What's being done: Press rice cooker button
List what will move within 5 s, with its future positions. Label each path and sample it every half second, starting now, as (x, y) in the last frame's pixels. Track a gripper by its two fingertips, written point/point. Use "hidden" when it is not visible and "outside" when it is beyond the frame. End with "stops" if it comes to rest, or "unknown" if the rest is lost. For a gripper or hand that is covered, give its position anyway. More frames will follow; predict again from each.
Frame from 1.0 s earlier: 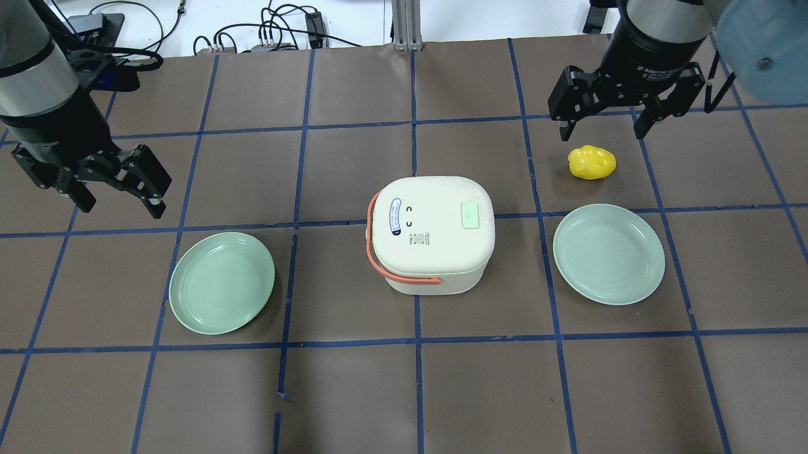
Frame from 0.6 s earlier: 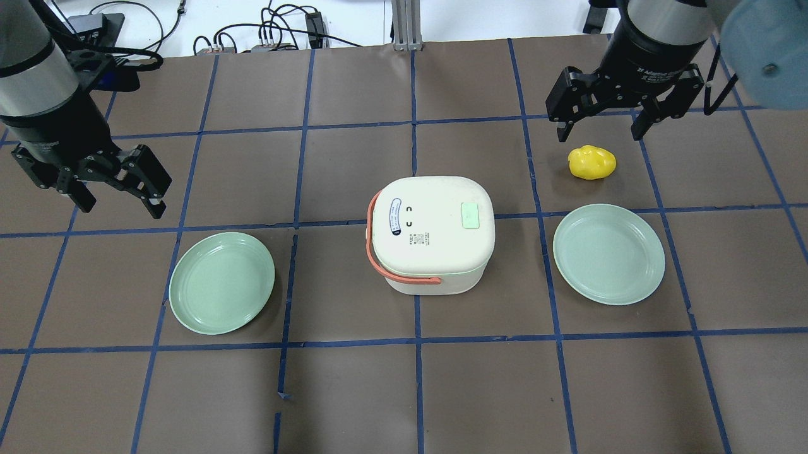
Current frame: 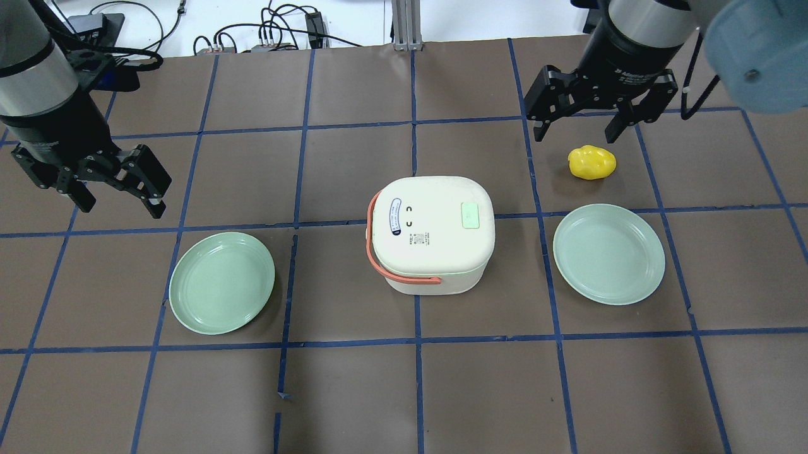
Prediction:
white rice cooker lid: (433, 224) (433, 224) (433, 224) (433, 224) (433, 224) (433, 224) (433, 224) (433, 223) (425, 209) (386, 198) (375, 195)
robot's right gripper: (523, 135)/(587, 138) (475, 165)/(520, 167) (481, 205)/(482, 205) (479, 214)/(480, 214) (476, 212)/(477, 212) (474, 212)/(474, 212) (470, 212)/(470, 212) (468, 201)/(472, 201) (462, 158)/(500, 159) (498, 130)/(560, 127) (534, 118)/(600, 113)

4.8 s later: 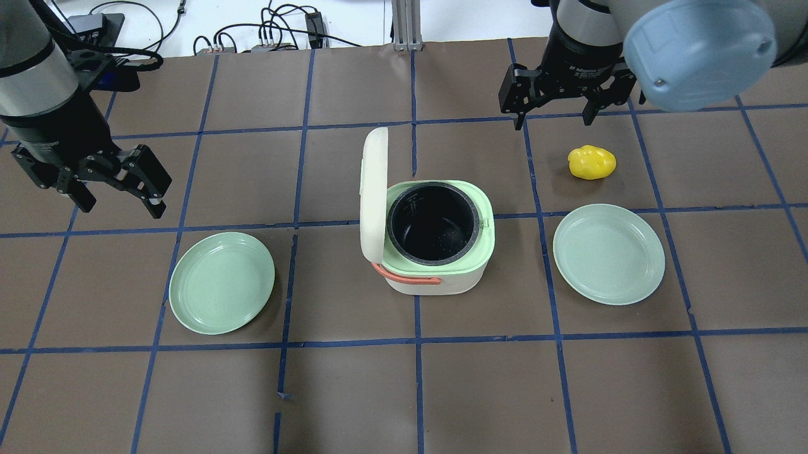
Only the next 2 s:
robot's right gripper: (520, 123)/(584, 119) (538, 116)/(605, 110) (541, 121)/(607, 114) (528, 128)/(593, 123) (527, 131)/(591, 125)

